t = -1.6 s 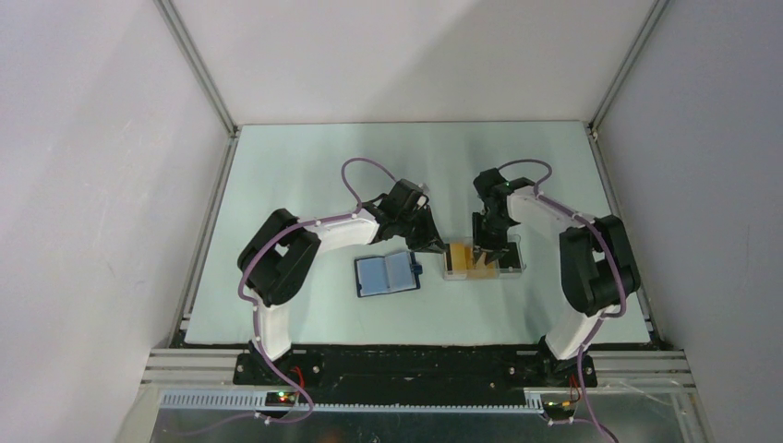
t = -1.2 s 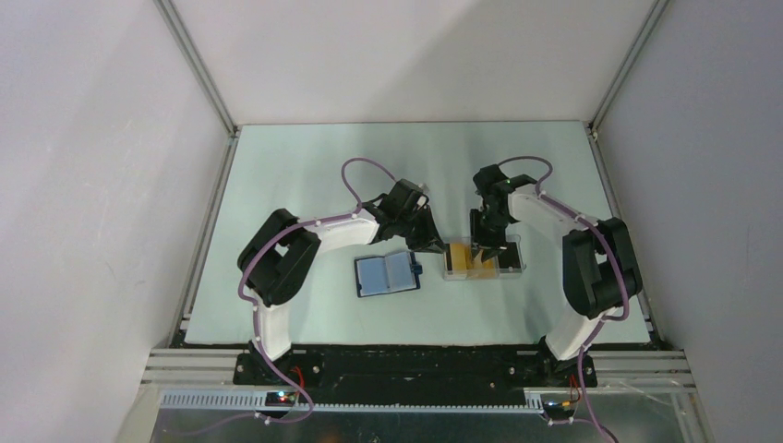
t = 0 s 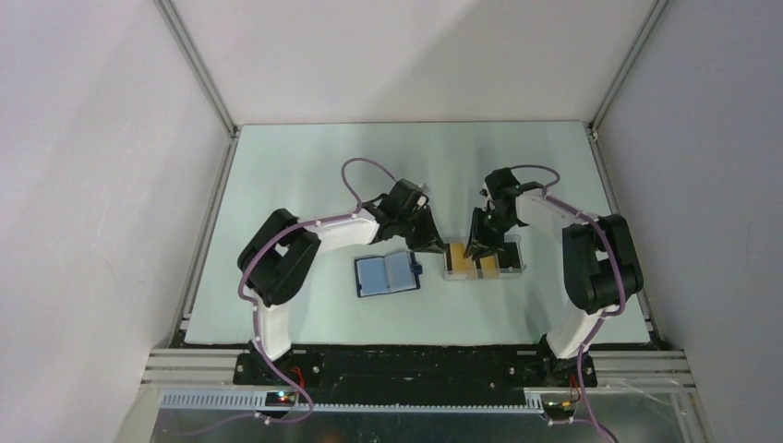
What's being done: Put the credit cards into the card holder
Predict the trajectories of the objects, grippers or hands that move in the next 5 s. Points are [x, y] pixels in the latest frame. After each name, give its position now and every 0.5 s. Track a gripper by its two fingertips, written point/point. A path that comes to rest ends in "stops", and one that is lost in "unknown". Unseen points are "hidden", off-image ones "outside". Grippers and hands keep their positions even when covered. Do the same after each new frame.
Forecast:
robot's right gripper: [466, 256]/[472, 258] [472, 256]/[484, 258] [473, 262]/[490, 263] [473, 265]/[489, 263] [478, 264]/[489, 262] [486, 260]/[497, 258] [476, 254]/[487, 254] [469, 267]/[483, 268] [468, 263]/[472, 264] [468, 263]/[472, 264] [467, 256]/[471, 257]

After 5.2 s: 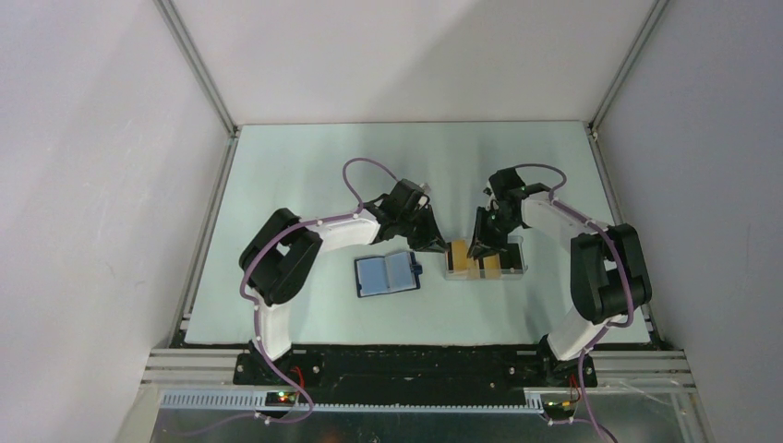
robot's right gripper: [469, 256]/[473, 257] [467, 255]/[472, 256] [464, 257]/[466, 257] [465, 256]/[465, 256] [458, 249]/[458, 249] [452, 248]/[454, 249] [450, 248]/[453, 249] [455, 262]/[461, 263] [461, 260]/[464, 261] [463, 258]/[464, 259] [468, 255]/[482, 258]

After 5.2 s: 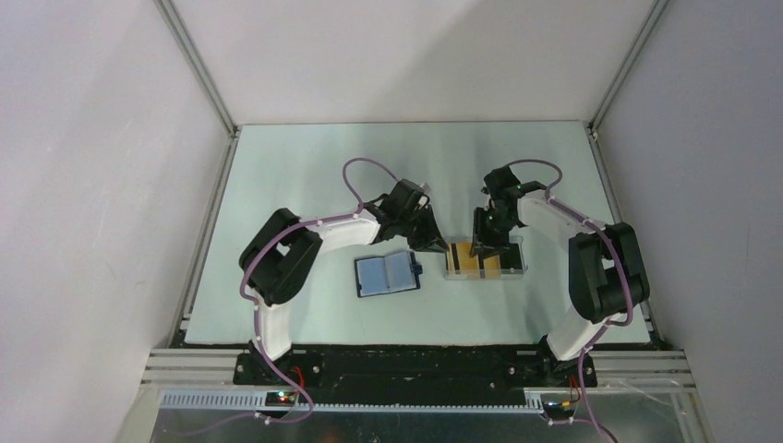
gold credit card: [464, 258] [464, 258] [462, 257] [463, 257] [471, 259] [473, 261] [477, 261] [485, 261] stops

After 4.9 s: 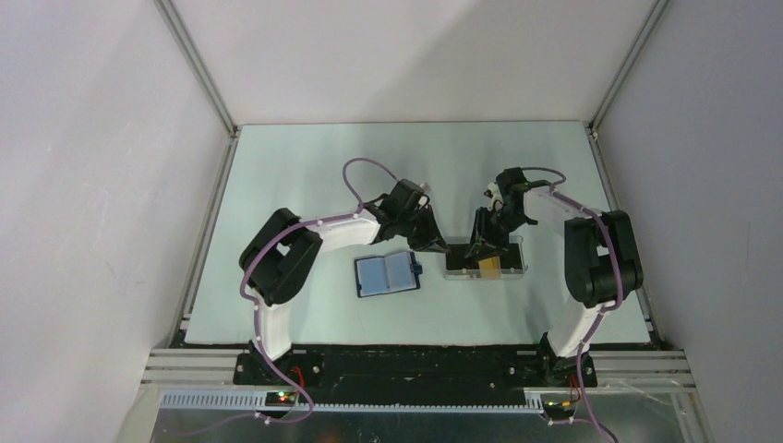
black credit card: [461, 257] [461, 257] [463, 257] [472, 257] [472, 257] [472, 256] [467, 248] [455, 223] [411, 241] [395, 263] [398, 273]
robot's left gripper: [446, 250]/[447, 250] [446, 250]/[447, 250] [446, 250]/[447, 250] [446, 250]/[447, 250] [446, 250]/[447, 250] [446, 250]/[447, 250] [446, 249]/[447, 249] [412, 223]/[426, 218] [347, 273]/[357, 267] [350, 278]/[361, 273] [354, 274]/[363, 270]
robot's right gripper: [467, 256]/[475, 259] [466, 264]/[475, 267] [470, 266]/[473, 267] [479, 266]/[479, 266] [477, 253]/[485, 255] [463, 247]/[479, 249] [475, 258]/[475, 258] [466, 226]/[466, 226] [409, 241]/[409, 241] [396, 267]/[396, 267] [402, 278]/[402, 278]

